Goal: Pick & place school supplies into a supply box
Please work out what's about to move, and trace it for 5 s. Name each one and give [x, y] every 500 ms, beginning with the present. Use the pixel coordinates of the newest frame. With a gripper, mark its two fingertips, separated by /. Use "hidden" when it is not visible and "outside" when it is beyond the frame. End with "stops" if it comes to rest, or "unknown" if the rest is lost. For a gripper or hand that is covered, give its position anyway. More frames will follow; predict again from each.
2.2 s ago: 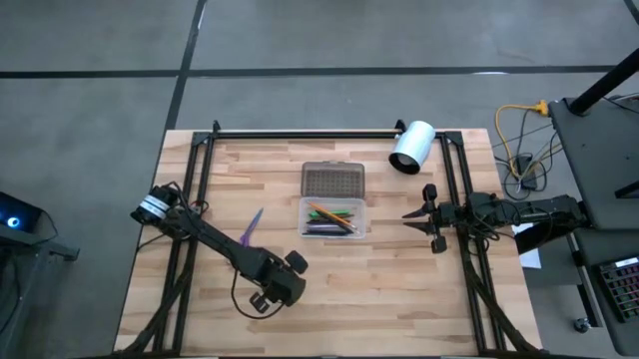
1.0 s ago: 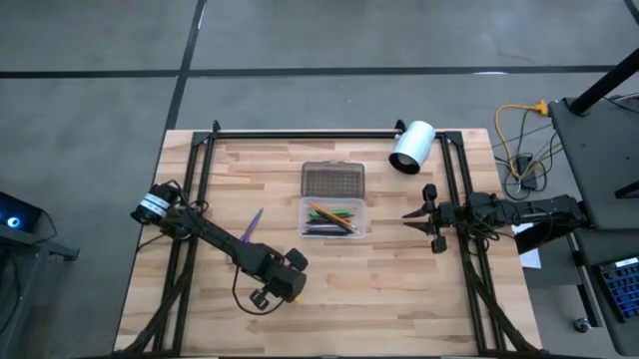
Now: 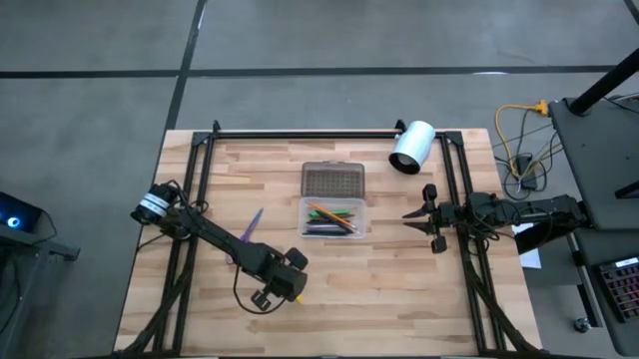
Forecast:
yellow marker: [288, 288] [289, 287] [293, 279] [298, 266] [303, 254] [307, 252] stops
robot's left gripper: [290, 288]/[290, 289] [293, 285]/[289, 289] [292, 288]/[291, 289] [293, 285]/[292, 286] [306, 257]/[306, 258] [320, 242]/[320, 243] [323, 241]/[323, 241] [319, 249]/[317, 253] [316, 253]/[313, 262] [308, 246]/[306, 255] [298, 247]/[296, 256]

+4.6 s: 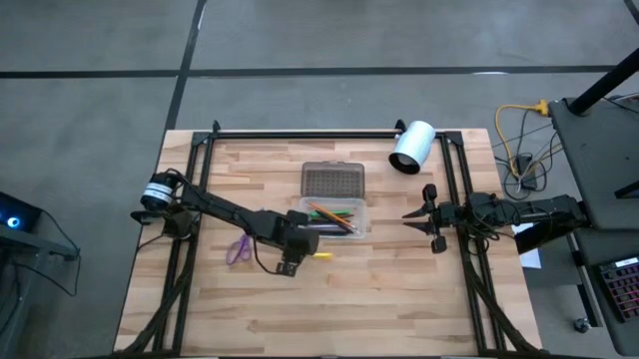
yellow marker: [312, 254] [312, 254] [313, 254] [312, 255] [312, 256] [315, 256] [322, 247] [328, 236] [330, 226] stops
robot's left gripper: [305, 244]/[303, 253] [298, 246]/[296, 255] [299, 246]/[297, 255] [298, 250]/[296, 256] [297, 253]/[297, 254] [301, 253]/[301, 254] [309, 242]/[309, 243] [313, 233]/[313, 234] [314, 222]/[314, 223] [313, 215]/[313, 216] [312, 213]/[311, 217]

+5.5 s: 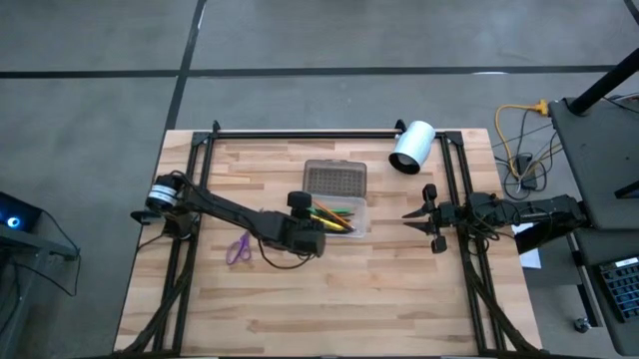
robot's left gripper: [310, 211]/[310, 215] [297, 209]/[297, 213] [284, 218]/[286, 221] [276, 230]/[278, 233] [269, 241]/[270, 244] [254, 252]/[255, 256] [247, 256]/[247, 260] stops

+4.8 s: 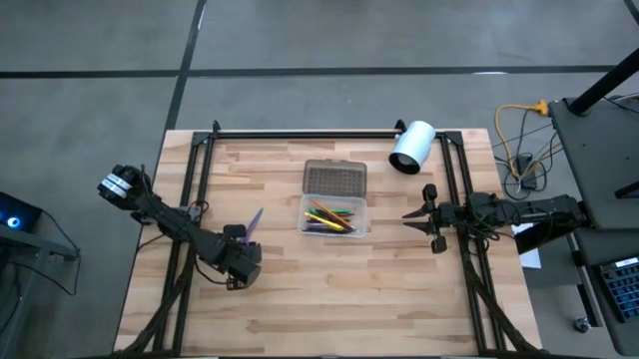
purple scissors: [244, 239] [244, 239] [245, 239] [254, 239] [264, 234] [276, 233] [290, 233] [304, 231] [315, 228] [316, 225] [323, 223]
robot's left gripper: [247, 259]/[247, 262] [249, 259]/[249, 263] [249, 262]/[249, 262] [255, 262]/[255, 262] [261, 255]/[261, 255] [265, 252]/[265, 252] [270, 247]/[270, 247] [287, 247]/[287, 247] [292, 238]/[292, 238] [297, 232]/[297, 232] [302, 226]/[302, 226]

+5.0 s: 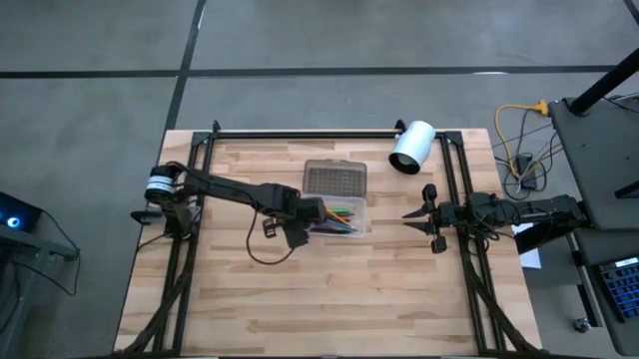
robot's left gripper: [302, 226]/[302, 226] [309, 224]/[309, 224] [304, 219]/[304, 220] [304, 220]/[304, 220] [307, 217]/[307, 217] [312, 216]/[310, 216] stops

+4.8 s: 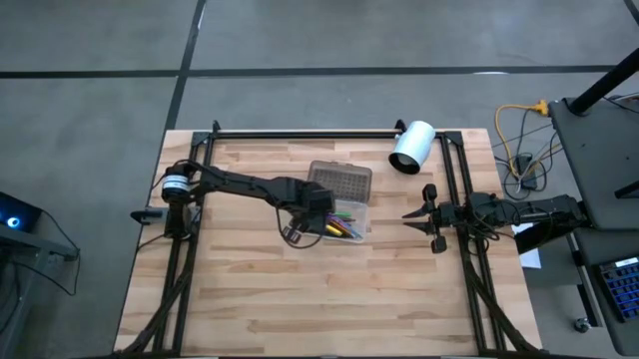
robot's left gripper: [314, 215]/[309, 222] [317, 211]/[312, 218] [319, 176]/[316, 184] [315, 160]/[312, 167] [324, 157]/[321, 164] [326, 157]/[323, 164] [324, 158]/[320, 165] [322, 159]/[320, 163] [321, 161]/[321, 161] stops

